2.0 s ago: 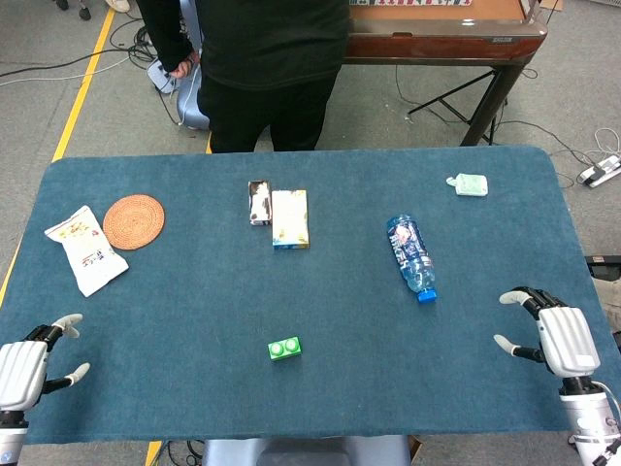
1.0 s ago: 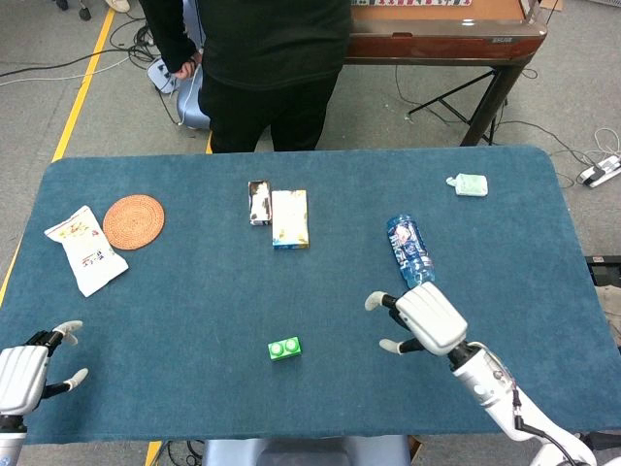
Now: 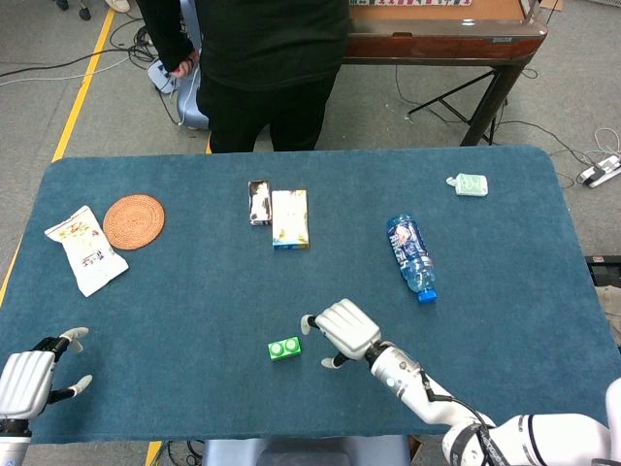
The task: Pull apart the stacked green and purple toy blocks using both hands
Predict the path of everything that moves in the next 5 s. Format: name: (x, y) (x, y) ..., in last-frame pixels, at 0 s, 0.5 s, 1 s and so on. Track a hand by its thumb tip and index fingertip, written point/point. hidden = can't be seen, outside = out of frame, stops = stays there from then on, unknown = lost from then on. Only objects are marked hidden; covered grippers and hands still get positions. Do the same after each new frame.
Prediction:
green toy block: (284, 349) (284, 349) (284, 349) (286, 345) (292, 333) (317, 304) (323, 295) (311, 291) (295, 287) (281, 285) (274, 287)
purple toy block: hidden hidden hidden hidden hidden hidden (321, 298) (309, 295) (293, 291) (280, 290) (273, 291)
left robot hand: (90, 377)/(87, 330) (92, 380)/(89, 333) (92, 382)/(90, 336) (97, 382)/(94, 335) (107, 376)/(103, 329) (148, 346)/(143, 298) (192, 321)/(186, 274) (219, 312)/(216, 270) (235, 308)/(231, 268) (247, 309)/(242, 270) (253, 311)/(248, 274)
right robot hand: (322, 362)/(305, 333) (307, 361)/(291, 332) (298, 361)/(285, 335) (295, 357)/(286, 335) (298, 344)/(293, 323) (323, 317)/(319, 293) (329, 308)/(324, 282) (318, 303)/(312, 278) (302, 300)/(296, 274) (287, 298)/(283, 273) (282, 299)/(276, 274)

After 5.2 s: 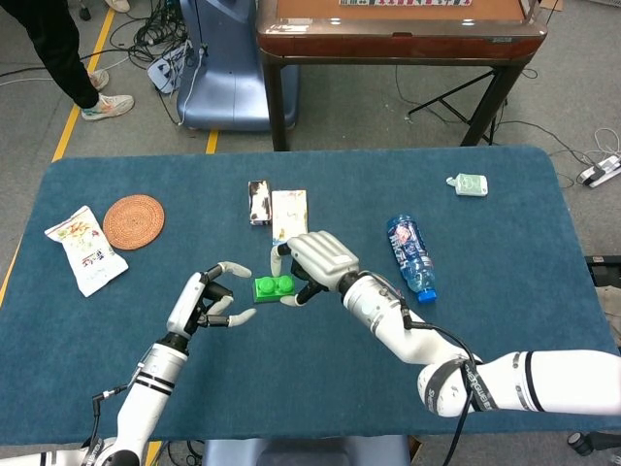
green toy block: (274, 287) (273, 288) (272, 291) (272, 292) (271, 294) (271, 294) (273, 291) (282, 287) (313, 283) (331, 249) (327, 241)
purple toy block: (273, 292) (272, 293) (271, 296) (271, 297) (269, 299) (268, 301) (267, 304) (267, 310) (272, 325) (298, 329) (298, 329)
left robot hand: (255, 311)/(250, 275) (258, 312)/(253, 280) (258, 311)/(252, 282) (260, 312)/(253, 287) (261, 313)/(251, 291) (262, 314)/(250, 294) (262, 317)/(250, 298) (263, 321)/(252, 301) (266, 329)/(262, 302) (249, 310)/(238, 254) (172, 300)/(158, 251)
right robot hand: (281, 300)/(276, 275) (279, 301)/(275, 276) (278, 303)/(274, 279) (278, 304)/(274, 280) (278, 305)/(272, 281) (278, 305)/(272, 282) (281, 303)/(276, 279) (289, 299)/(286, 274) (319, 294)/(316, 272) (332, 292)/(314, 232) (385, 294)/(372, 227)

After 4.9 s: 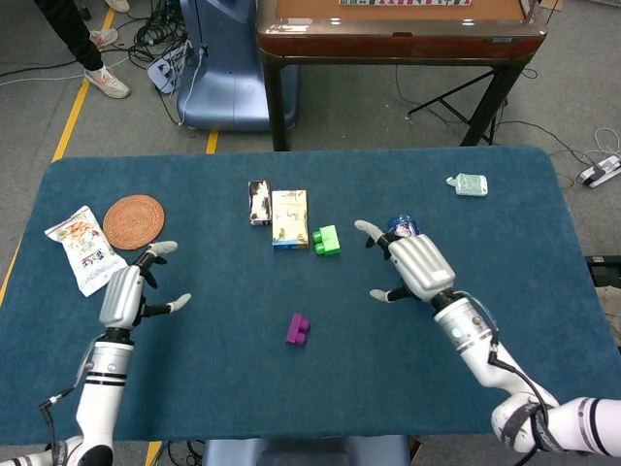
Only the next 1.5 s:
left robot hand: (190, 295)/(177, 246) (105, 320)/(90, 275) (50, 354)/(33, 308) (56, 363)/(43, 317)
right robot hand: (371, 292)/(355, 223) (442, 304)/(435, 244) (501, 324)/(504, 268) (510, 329)/(516, 274)

